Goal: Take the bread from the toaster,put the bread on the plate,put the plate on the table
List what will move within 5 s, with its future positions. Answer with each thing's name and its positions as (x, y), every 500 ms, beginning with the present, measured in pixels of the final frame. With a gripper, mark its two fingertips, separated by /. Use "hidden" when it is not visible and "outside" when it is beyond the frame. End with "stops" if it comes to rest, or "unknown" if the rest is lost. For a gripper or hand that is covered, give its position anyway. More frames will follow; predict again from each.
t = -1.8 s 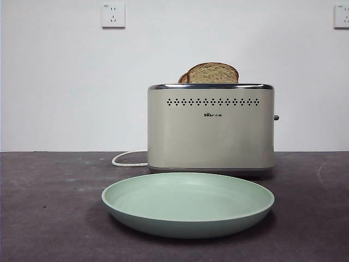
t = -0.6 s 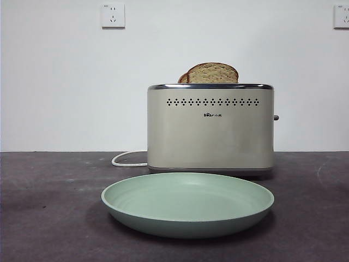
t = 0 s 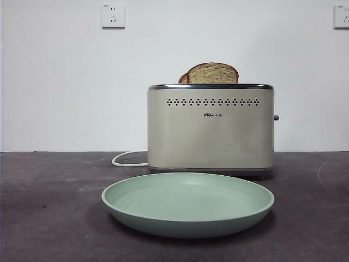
slice of bread: (212, 92) (212, 92) (212, 92) (212, 92) (212, 92) (212, 92) (212, 92) (212, 91) (209, 69) (195, 10) hidden
left gripper: outside outside outside outside outside (194, 29)/(170, 40) (210, 61)/(185, 65) (209, 75)/(191, 76) (203, 72)/(198, 71) outside outside

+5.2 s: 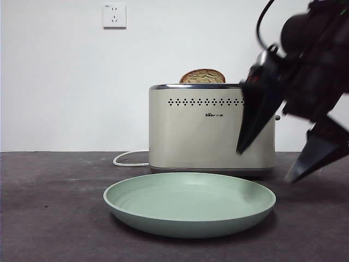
slice of bread: hidden hidden hidden hidden (136, 1) (169, 71) (170, 95) (172, 98) (236, 109) (271, 150) (252, 193)
pale green plate: (188, 205) (187, 205) (178, 202) (180, 141) (160, 88) (158, 94) (163, 105) (166, 103) (234, 113) (271, 152) (250, 195)
left gripper: outside outside outside outside outside (150, 37)/(137, 44) (147, 49)/(116, 85) outside outside outside outside
right gripper: (239, 153)/(288, 181) (237, 195)/(270, 202) (243, 193)/(248, 195) (243, 133)/(248, 135) (231, 92)/(236, 94) (232, 93)/(237, 95) (235, 97)/(240, 99) (239, 98)/(244, 100) (295, 106)/(300, 109) (325, 142)/(330, 144) (304, 182)/(308, 185)

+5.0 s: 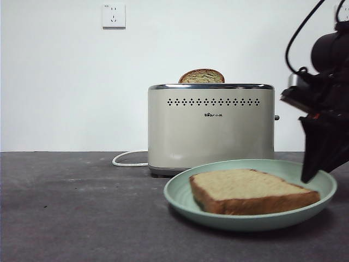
slice of bread: (252, 193) (245, 200) stops
pale green plate: (250, 195) (244, 204) stops
right gripper: (304, 182)/(309, 184) (297, 196)/(302, 198) (275, 184)/(318, 195) (290, 120)/(344, 142) outside outside outside outside outside outside outside

